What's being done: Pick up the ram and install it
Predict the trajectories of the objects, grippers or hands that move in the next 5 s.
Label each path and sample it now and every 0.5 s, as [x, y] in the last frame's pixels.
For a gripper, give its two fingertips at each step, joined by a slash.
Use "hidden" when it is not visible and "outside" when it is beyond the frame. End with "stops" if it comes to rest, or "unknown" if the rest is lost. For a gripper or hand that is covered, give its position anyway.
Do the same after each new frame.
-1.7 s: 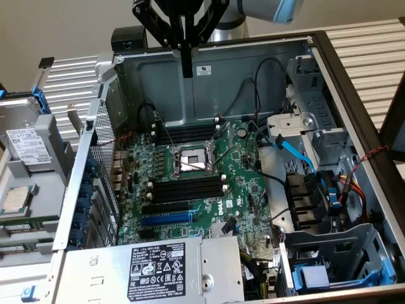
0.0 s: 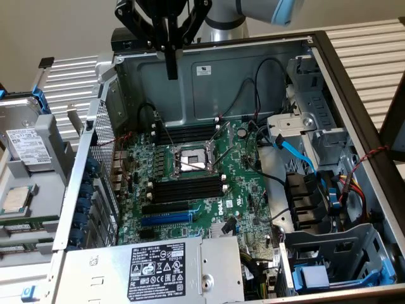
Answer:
robot gripper: [170, 79]/[175, 79] [160, 80]/[165, 80] [149, 82]/[155, 81] [136, 83]/[142, 83] [124, 85]/[129, 84] [110, 87]/[115, 86] [95, 89]/[100, 88] [80, 92]/[86, 91] [66, 94]/[72, 93] [53, 98]/[58, 97] [39, 102]/[45, 101]

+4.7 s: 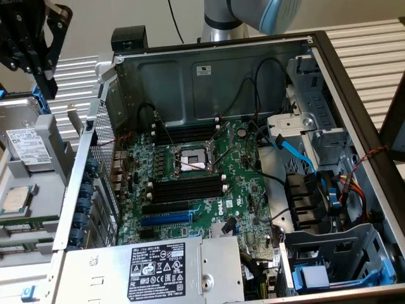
robot gripper: [48, 99]/[53, 98] [34, 104]/[39, 103] [20, 109]/[26, 107] [6, 113]/[13, 112] outside outside outside outside outside outside outside

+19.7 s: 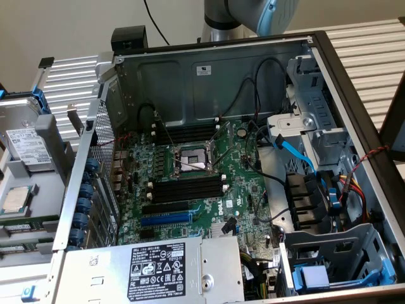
robot gripper: outside [3, 186]/[0, 206] [5, 189]/[2, 210] [8, 194]/[5, 217] [11, 200]/[8, 223] [13, 206]/[11, 229] [16, 212]/[14, 236] [19, 217]/[18, 240] [22, 221]/[22, 245] [25, 225]/[26, 248] [27, 227]/[28, 250]

